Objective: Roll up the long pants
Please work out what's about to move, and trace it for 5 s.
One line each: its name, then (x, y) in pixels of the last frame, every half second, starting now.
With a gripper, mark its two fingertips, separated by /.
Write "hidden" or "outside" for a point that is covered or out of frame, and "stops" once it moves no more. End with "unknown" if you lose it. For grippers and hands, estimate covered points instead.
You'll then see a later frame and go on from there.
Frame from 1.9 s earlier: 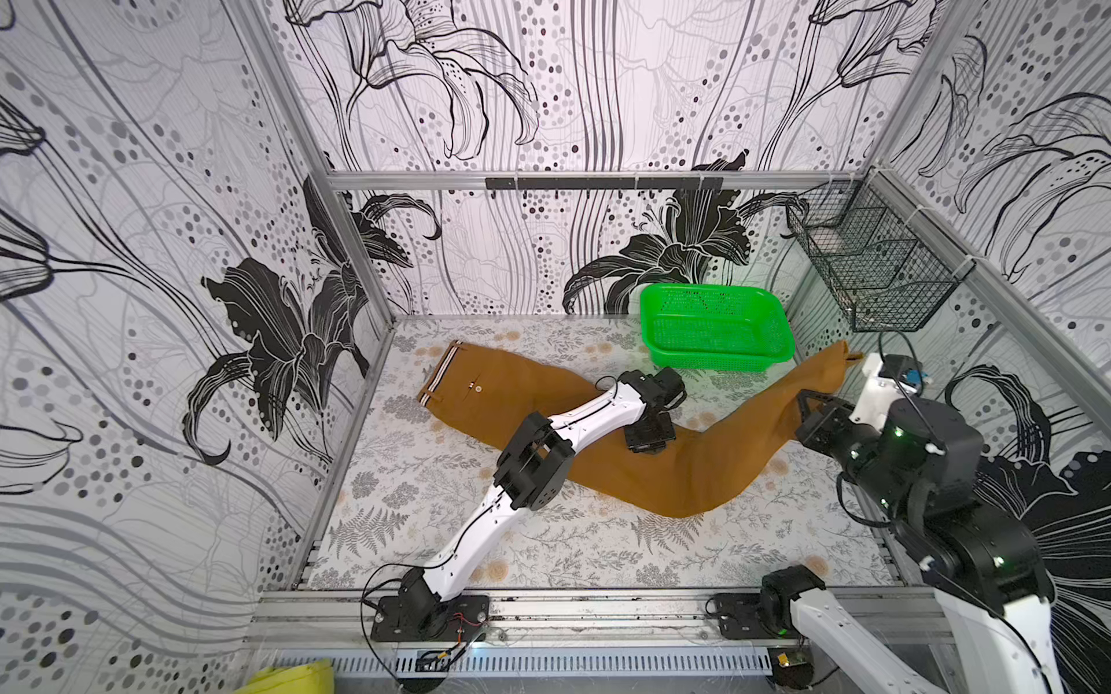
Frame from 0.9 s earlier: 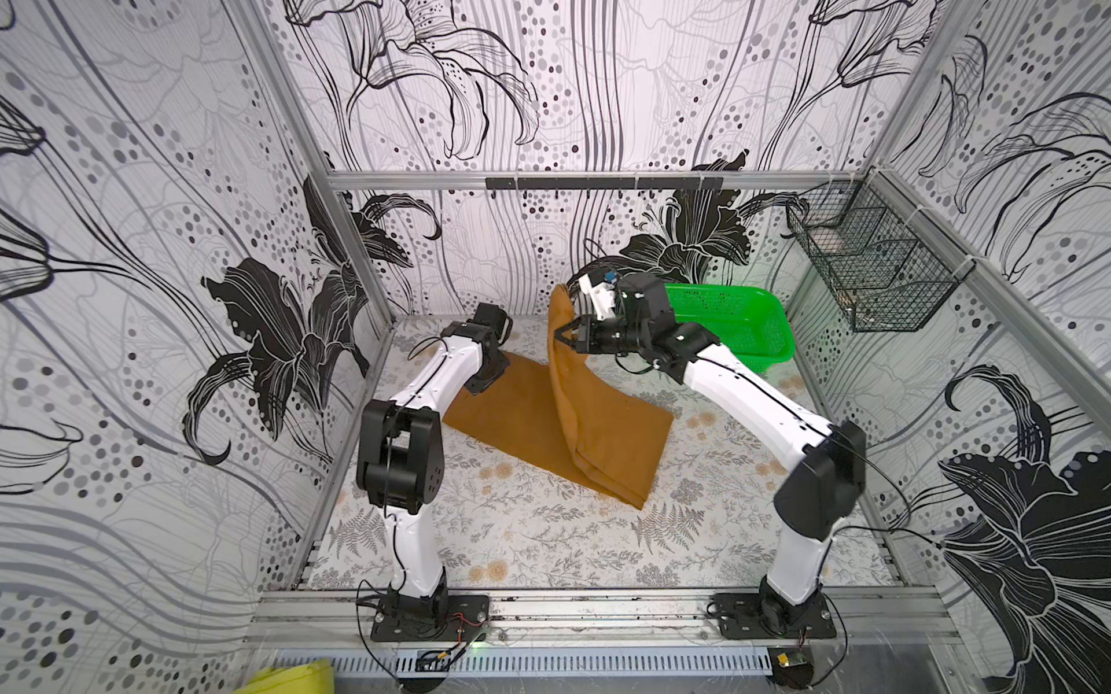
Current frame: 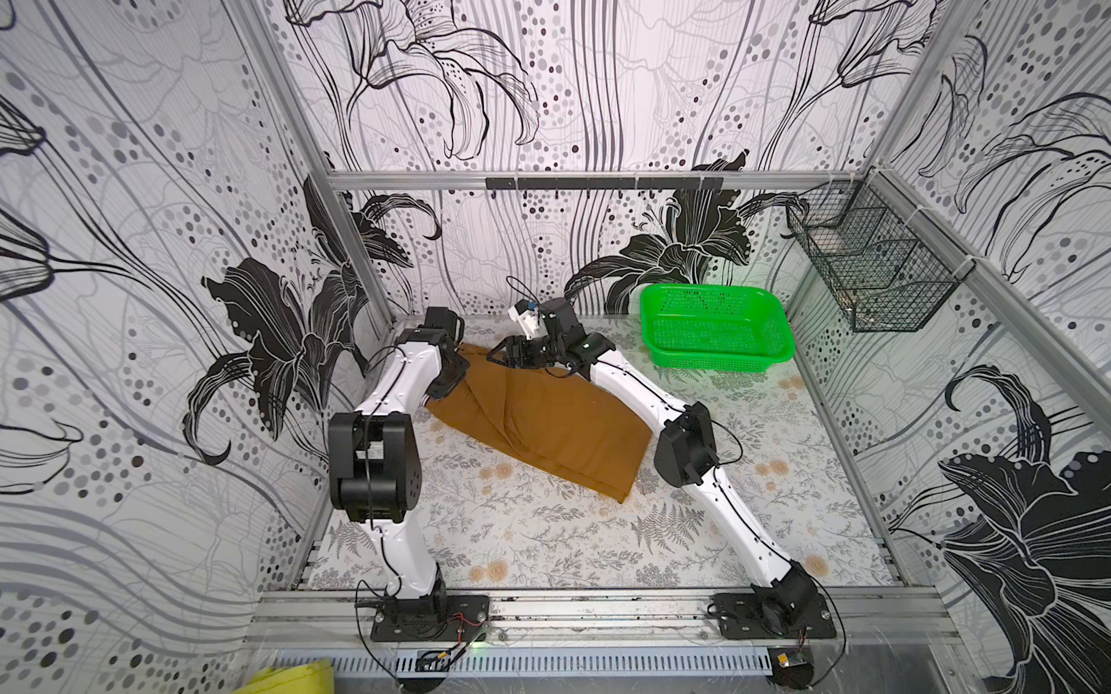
left gripper: (431, 396)/(441, 397) (434, 391)/(446, 392) (515, 379)/(526, 381) (501, 406)/(514, 407) (453, 417)/(464, 421) (437, 412)/(447, 415) (452, 411)/(462, 415) (457, 404)/(467, 408) (461, 404)/(472, 408) (477, 398)/(488, 401) (513, 391)/(525, 391)
right gripper: (486, 354)/(490, 361) (522, 347)/(525, 354) (576, 395)/(585, 399) (583, 405)/(592, 408) (582, 406)/(590, 409) (585, 409)/(593, 413) (621, 422)/(624, 431) (635, 415)/(641, 425) (608, 418)/(616, 423) (602, 445)/(610, 451) (573, 498)/(582, 506)

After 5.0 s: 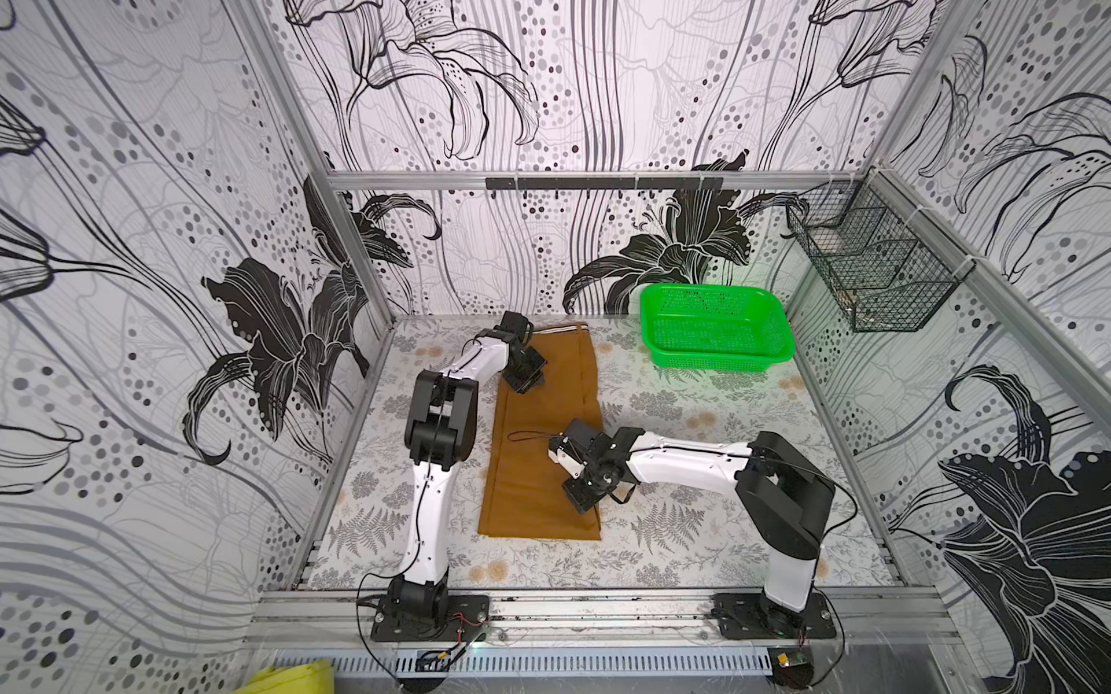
brown long pants: (543, 437) (543, 437) (558, 434) (583, 429) (583, 429) (583, 429) (583, 429) (582, 432) (576, 445) stops
left gripper: (516, 390)/(528, 390) (487, 400)/(499, 403) (477, 409)/(489, 412) (479, 416)/(491, 420) (485, 437)/(494, 440) (476, 450)/(485, 452) (463, 457)/(474, 459) (459, 459)/(471, 461) (485, 463)/(497, 465) (495, 496)/(507, 500) (495, 499)/(507, 504)
right gripper: (571, 501)/(580, 510) (566, 439)/(575, 446) (580, 405)/(588, 410) (606, 389)/(614, 394) (615, 455)/(625, 463) (627, 527)/(637, 535) (608, 513)/(624, 517) (594, 524)/(609, 530) (579, 573)/(591, 582) (573, 578)/(585, 588) (574, 543)/(585, 552)

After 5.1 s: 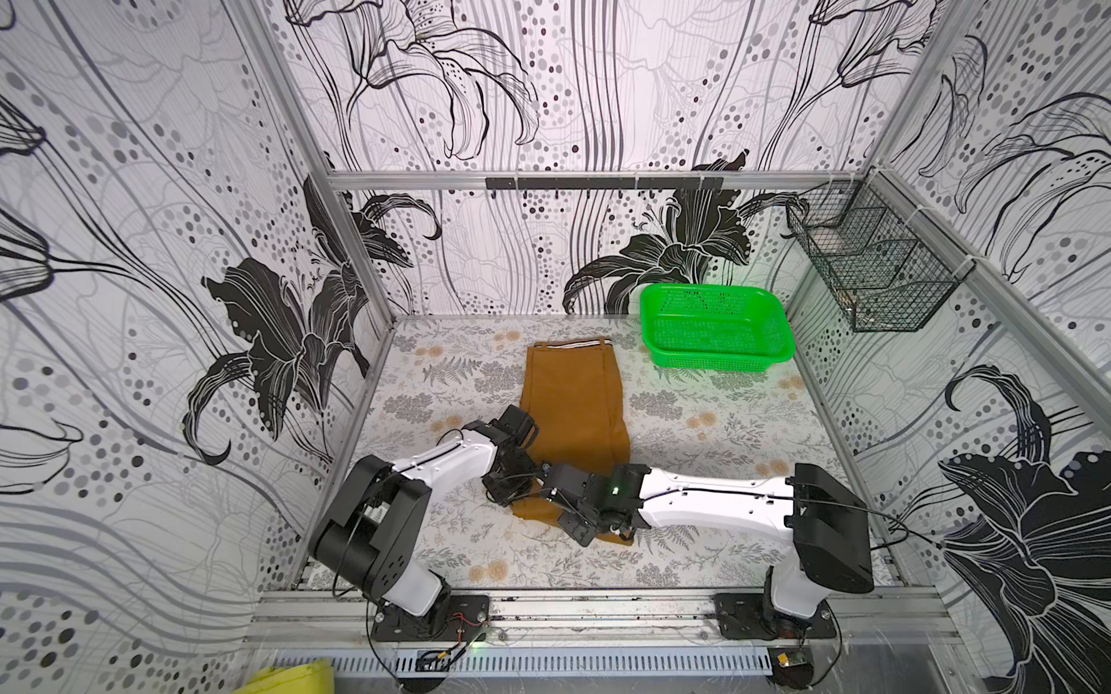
left gripper: (495, 500)/(507, 505) (496, 497)/(508, 502) (491, 502)/(504, 504) (481, 513)/(496, 509) (498, 510)/(512, 506) (529, 503)/(541, 500) (523, 515)/(535, 510) (515, 522)/(527, 519) (505, 522)/(517, 520) stops
right gripper: (575, 536)/(585, 545) (570, 512)/(580, 519) (570, 502)/(580, 509) (567, 497)/(578, 504) (565, 494)/(576, 501) (564, 492)/(575, 499) (574, 493)/(585, 503) (598, 498)/(610, 516) (621, 498)/(649, 519) (598, 505)/(626, 520) (575, 512)/(602, 522)

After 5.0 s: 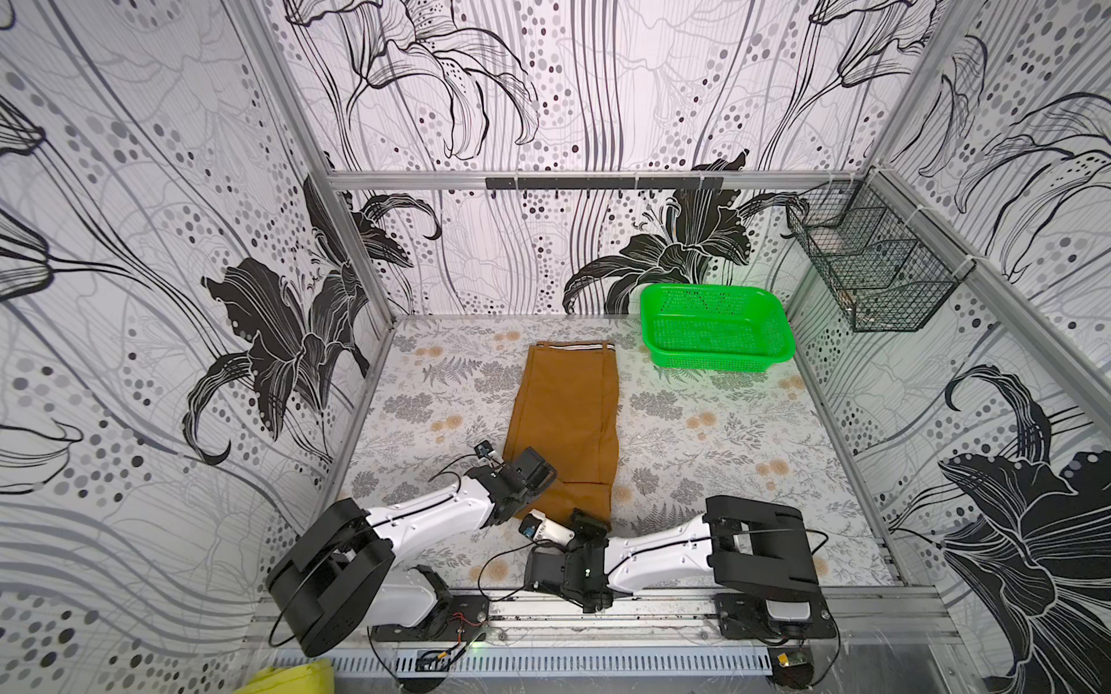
brown long pants: (564, 437) (561, 434) (559, 450) (561, 463) (558, 470) (556, 483) (558, 481) (561, 469) stops
left gripper: (498, 519)/(510, 517) (493, 517)/(505, 515) (485, 482)/(497, 481) (497, 484)/(509, 486) (490, 494)/(502, 495) (492, 486)/(504, 487) (498, 481)/(510, 482) (496, 489)/(508, 489) (493, 492)/(505, 492) (490, 486)/(502, 484) (485, 477)/(497, 474)
right gripper: (575, 512)/(602, 522) (571, 508)/(595, 517) (576, 529)/(591, 537) (575, 569)/(590, 581) (570, 561)/(587, 570) (566, 571)/(585, 579) (570, 559)/(587, 566) (572, 519)/(584, 525) (576, 501)/(586, 506) stops

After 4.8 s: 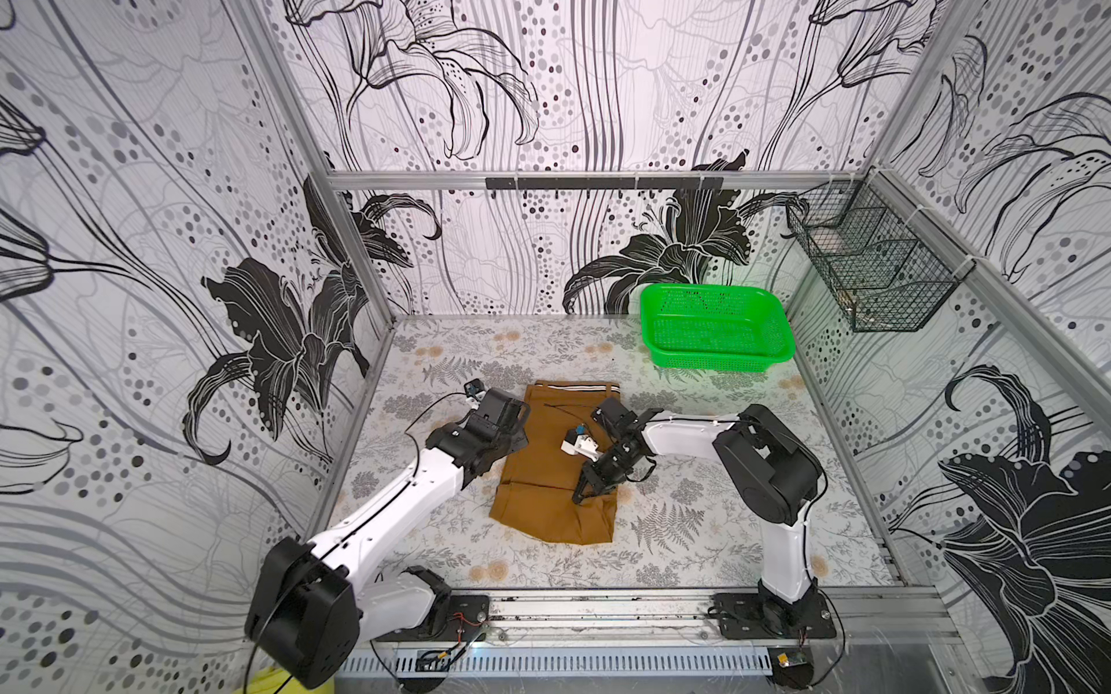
left gripper: (481, 472)/(493, 468) (490, 485)/(503, 483) (499, 497)/(513, 497) (509, 510)/(523, 512) (509, 510)/(523, 512) (507, 508)/(521, 509) (507, 505)/(521, 507) (507, 505)/(521, 507) (507, 507)/(521, 508) (524, 449)/(538, 451) (524, 453)/(538, 454)
right gripper: (573, 498)/(581, 501) (572, 498)/(581, 501) (572, 498)/(580, 501) (571, 498)/(580, 501) (594, 471)/(607, 484) (608, 489)/(632, 508) (594, 527)/(614, 534) (583, 527)/(606, 534) (580, 529)/(602, 534) (578, 529)/(596, 534) (576, 566)/(594, 576)

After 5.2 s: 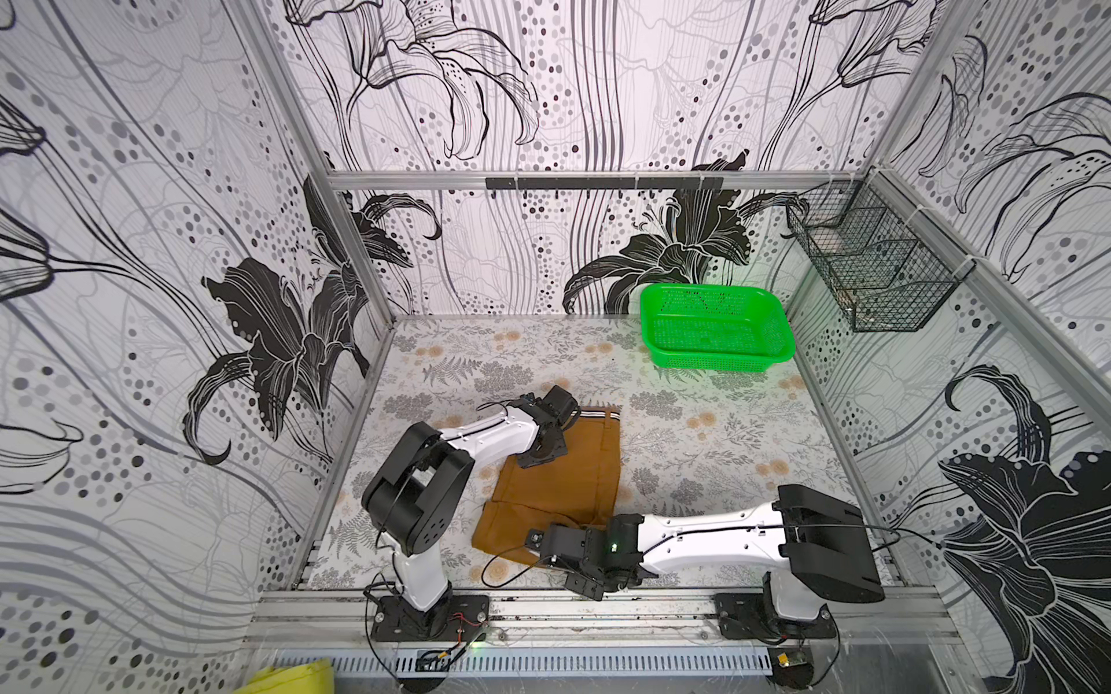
brown long pants: (554, 488) (554, 489) (555, 488) (556, 487) (557, 484) (557, 482) (559, 477) (560, 473) (561, 470) (561, 461) (559, 454)
left gripper: (521, 465)/(535, 465) (517, 472)/(531, 472) (514, 484)/(527, 484) (512, 491)/(524, 491) (513, 488)/(525, 488) (518, 479)/(530, 481) (522, 467)/(534, 468) (517, 454)/(529, 452) (512, 452)/(524, 451) stops
right gripper: (575, 585)/(594, 597) (585, 562)/(604, 573) (586, 539)/(600, 546) (585, 522)/(595, 528) (585, 513)/(594, 518) (585, 506)/(594, 509) (587, 499)/(596, 503) (588, 497)/(597, 500) (589, 493)/(598, 497) (589, 483)/(598, 486) (586, 473)/(595, 476)

